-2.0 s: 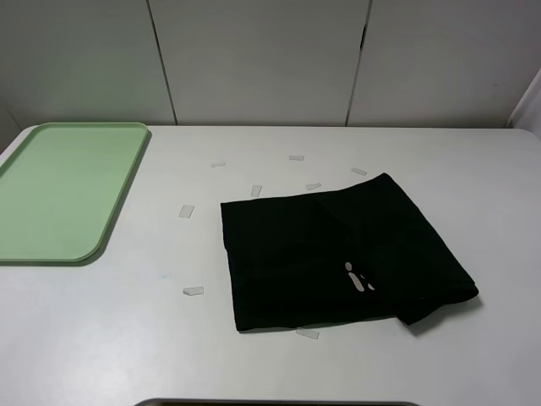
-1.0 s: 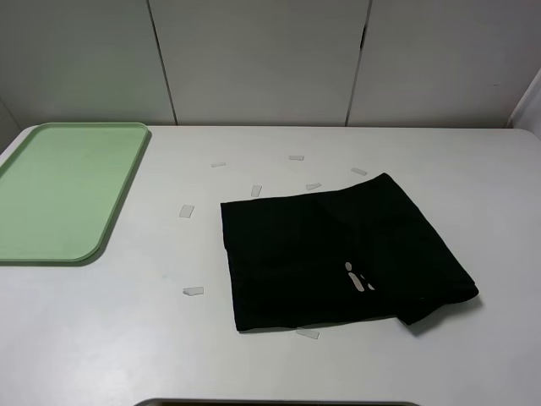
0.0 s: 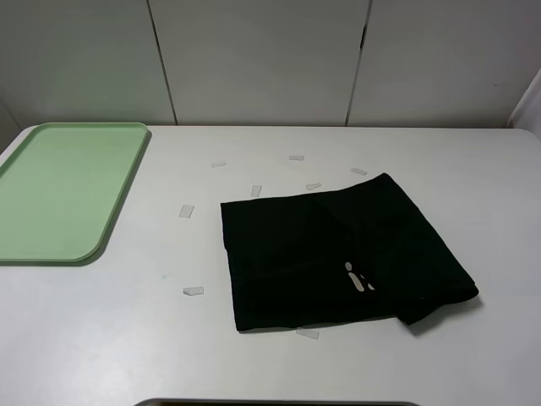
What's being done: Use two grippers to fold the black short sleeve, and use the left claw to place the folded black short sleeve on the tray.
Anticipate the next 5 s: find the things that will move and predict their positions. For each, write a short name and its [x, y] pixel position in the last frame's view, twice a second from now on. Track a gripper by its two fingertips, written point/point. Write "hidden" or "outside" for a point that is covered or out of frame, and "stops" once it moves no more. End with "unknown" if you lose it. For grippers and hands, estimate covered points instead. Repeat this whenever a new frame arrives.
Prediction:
left gripper: outside outside outside [96, 177]/[31, 191] [170, 172]/[123, 190] [198, 183]/[158, 205] [226, 195]/[193, 220] [243, 205]/[216, 233] [241, 217]/[216, 249] [252, 231]/[226, 256] [270, 231]/[247, 249]

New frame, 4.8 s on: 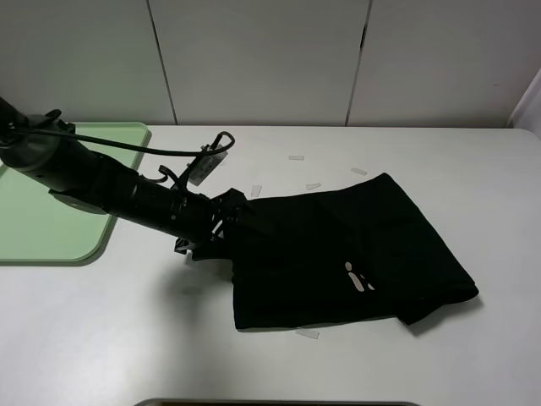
black short-sleeve shirt: [340, 257] [340, 257] [285, 252] [247, 242] [259, 239] [282, 237] [304, 240] [323, 246] [343, 253] [353, 256] [353, 256]
left gripper: [273, 230]/[243, 252] [264, 232]/[256, 242] [205, 218]/[200, 226] [176, 194]/[170, 201] [213, 182]/[207, 187] [267, 172]/[261, 176] [309, 184]/[302, 188] [342, 213]/[335, 216] [375, 242]/[368, 244] [401, 272]/[391, 272] [413, 290]/[387, 287]

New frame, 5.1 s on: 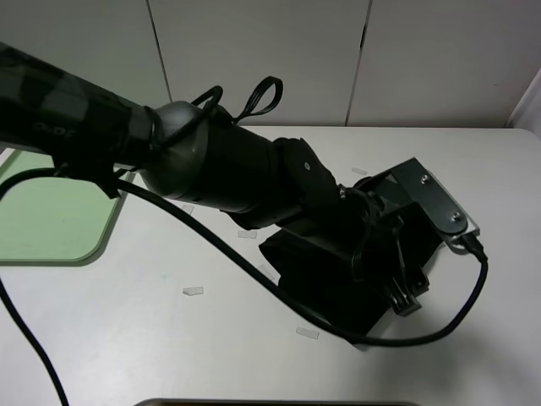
black short-sleeve shirt: [353, 256] [353, 256] [353, 258] [355, 276] [355, 277] [355, 277] [355, 277] [355, 277] [355, 277] [366, 286] [314, 252]
left gripper: [414, 292]/[382, 288] [400, 222]/[367, 219] [380, 283]/[352, 274] [395, 319]/[365, 307] [373, 220]/[336, 213] [317, 190]/[276, 191] [309, 217]/[272, 217] [325, 222]/[281, 221] [346, 234]/[307, 239] [356, 248]/[341, 254] [305, 223]/[297, 228]

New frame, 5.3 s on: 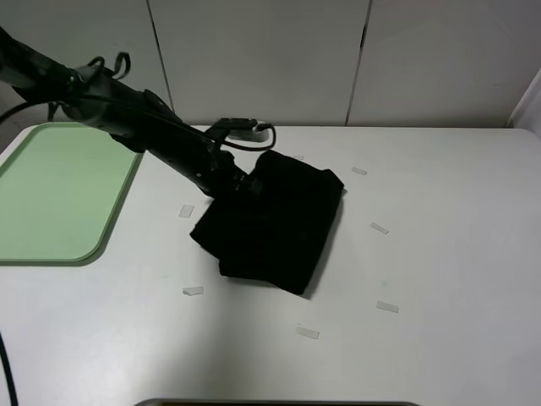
black short-sleeve shirt: [270, 222] [162, 198] [107, 181] [72, 179] [60, 181] stops
left gripper: [263, 200]/[256, 205] [160, 181]/[153, 185] [103, 173]/[96, 178] [72, 173]/[66, 178] [61, 175]/[53, 181] [62, 176]/[39, 182] [70, 155]/[41, 162] [80, 127]/[52, 133] [90, 99]/[62, 105] outside outside

